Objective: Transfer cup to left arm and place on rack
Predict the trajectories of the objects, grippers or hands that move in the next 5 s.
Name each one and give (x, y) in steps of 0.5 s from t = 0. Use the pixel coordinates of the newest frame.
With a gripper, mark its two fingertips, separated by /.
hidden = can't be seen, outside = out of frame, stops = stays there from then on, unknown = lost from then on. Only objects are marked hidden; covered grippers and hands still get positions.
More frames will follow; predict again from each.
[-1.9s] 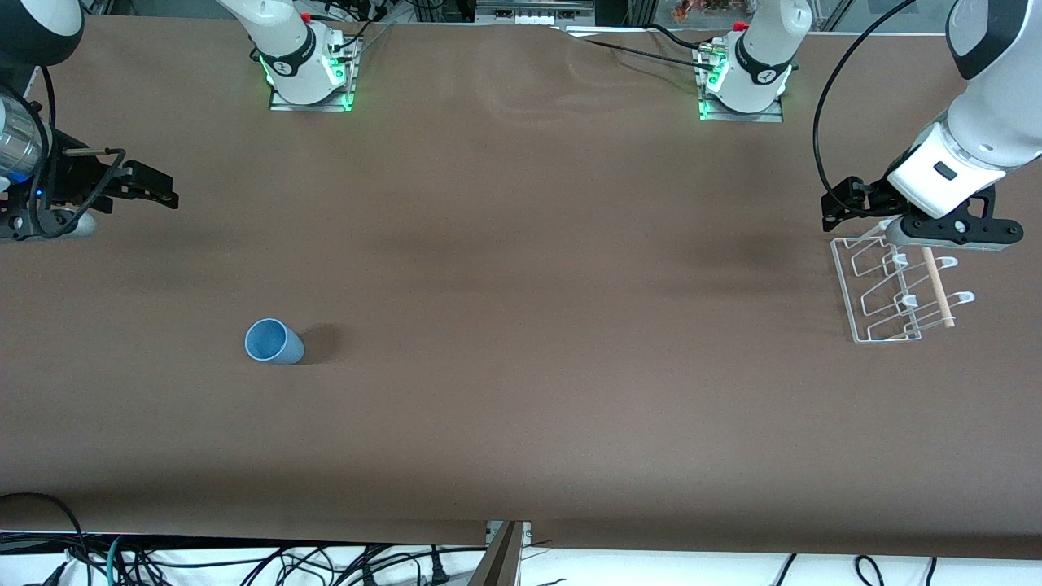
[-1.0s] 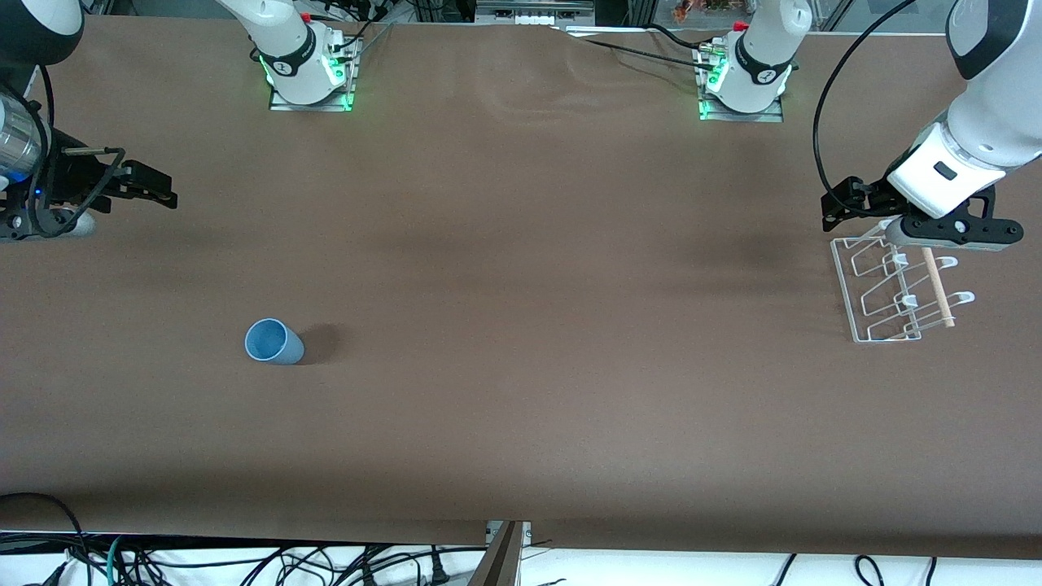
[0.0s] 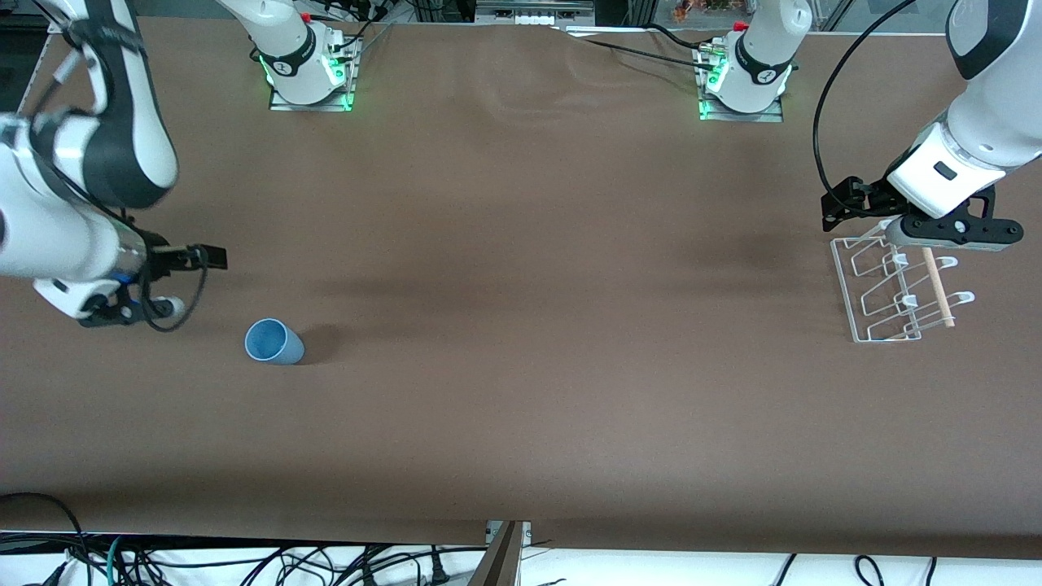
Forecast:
blue cup: (274, 342) (274, 342) (274, 342) (274, 342) (277, 340) (308, 334) (366, 325) (451, 307) (533, 279) (584, 264) (607, 258)
robot's left gripper: (825, 226)/(887, 230) (825, 226)/(887, 230) (825, 226)/(887, 230) (825, 225)/(887, 230) (825, 225)/(887, 230) (825, 225)/(887, 230) (823, 220)/(885, 225) (783, 217)/(841, 226) (731, 209)/(774, 240) (704, 219)/(724, 270) (675, 237)/(685, 292)
robot's right gripper: (171, 272)/(223, 265) (190, 324)/(238, 318) (197, 335)/(245, 329) (221, 336)/(267, 331) (250, 335)/(271, 335) (266, 340)/(268, 340) (329, 320)/(331, 321) (434, 297)/(436, 298) (519, 264)/(520, 266) (581, 248)/(582, 250) (599, 246)/(601, 248)

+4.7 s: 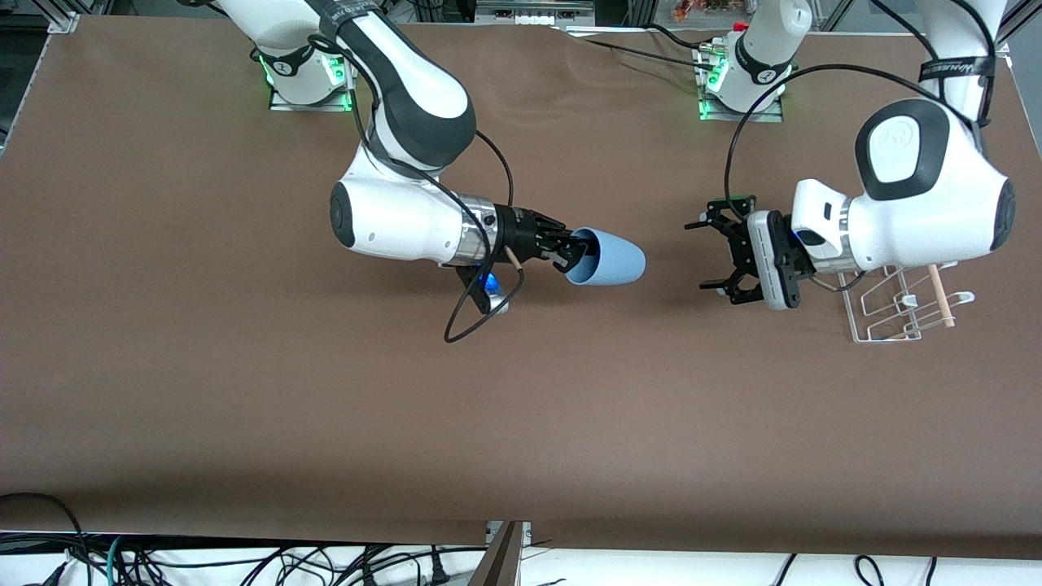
blue cup: (606, 257) (608, 259) (610, 260) (608, 263) (604, 264) (600, 264) (621, 262) (679, 256) hidden hidden hidden
robot's left gripper: (686, 228)/(699, 282) (663, 236)/(672, 293) (641, 246)/(653, 303) (611, 243)/(621, 298) (603, 250)/(610, 294) (598, 248)/(605, 292) (612, 245)/(618, 290) (679, 239)/(682, 282) (794, 227)/(800, 269) (856, 220)/(870, 261) (872, 213)/(893, 251)
robot's right gripper: (594, 245)/(595, 247) (599, 247)/(601, 248) (599, 247)/(601, 249) (599, 251)/(600, 253) (598, 252)/(599, 254) (567, 256)/(585, 280) (421, 280)/(439, 319) (289, 287)/(301, 323) (220, 289)/(229, 320) (196, 240)/(234, 257) (174, 218)/(228, 228)

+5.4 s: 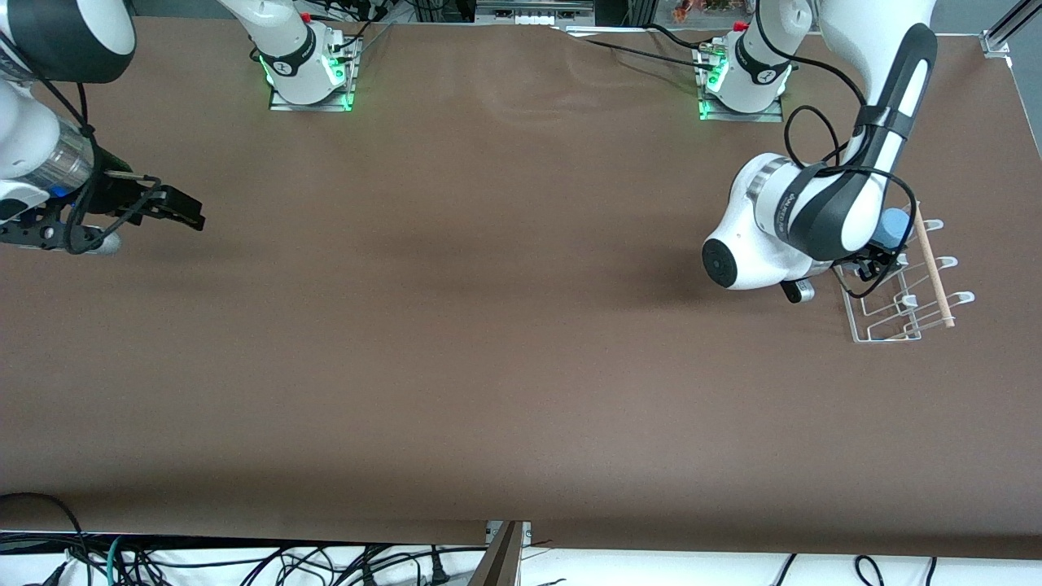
blue cup: (884, 231) (886, 230) (892, 231) (898, 234) (922, 242) (914, 216) (899, 205) (889, 214) (866, 243) stops
robot's left gripper: (879, 212)/(902, 247) (885, 212)/(908, 247) (891, 214)/(913, 249) (898, 216)/(919, 251) (920, 228)/(940, 262) (917, 200)/(936, 232) (903, 191)/(921, 220) (898, 191)/(916, 219) (891, 189)/(915, 223) (892, 200)/(923, 231) (864, 209)/(910, 235)
robot's right gripper: (143, 220)/(199, 225) (127, 218)/(184, 221) (122, 215)/(181, 216) stops

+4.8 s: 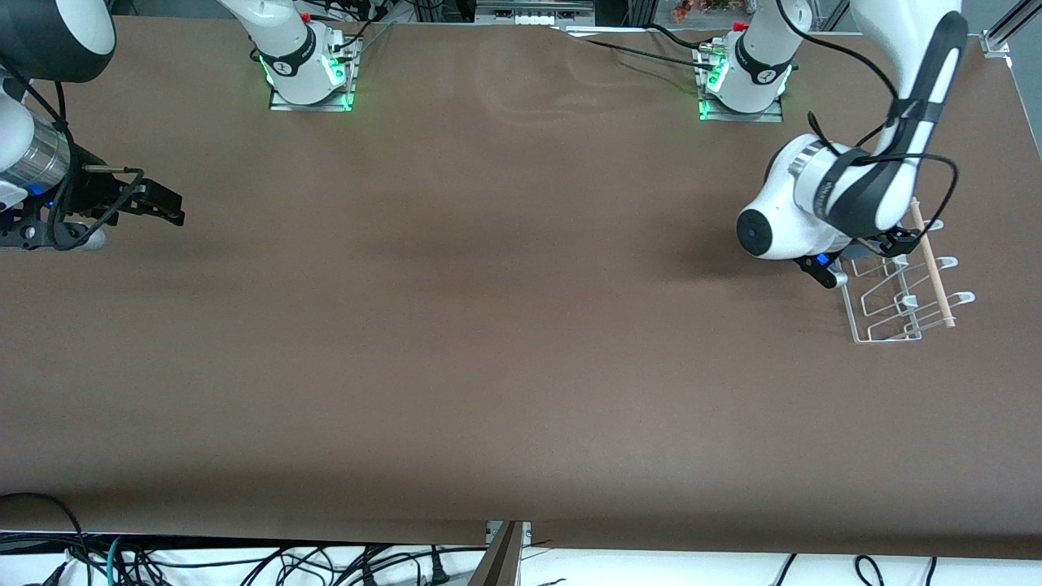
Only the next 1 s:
robot's left gripper: (874, 205)/(914, 233) (846, 212)/(901, 234) (816, 225)/(878, 248)

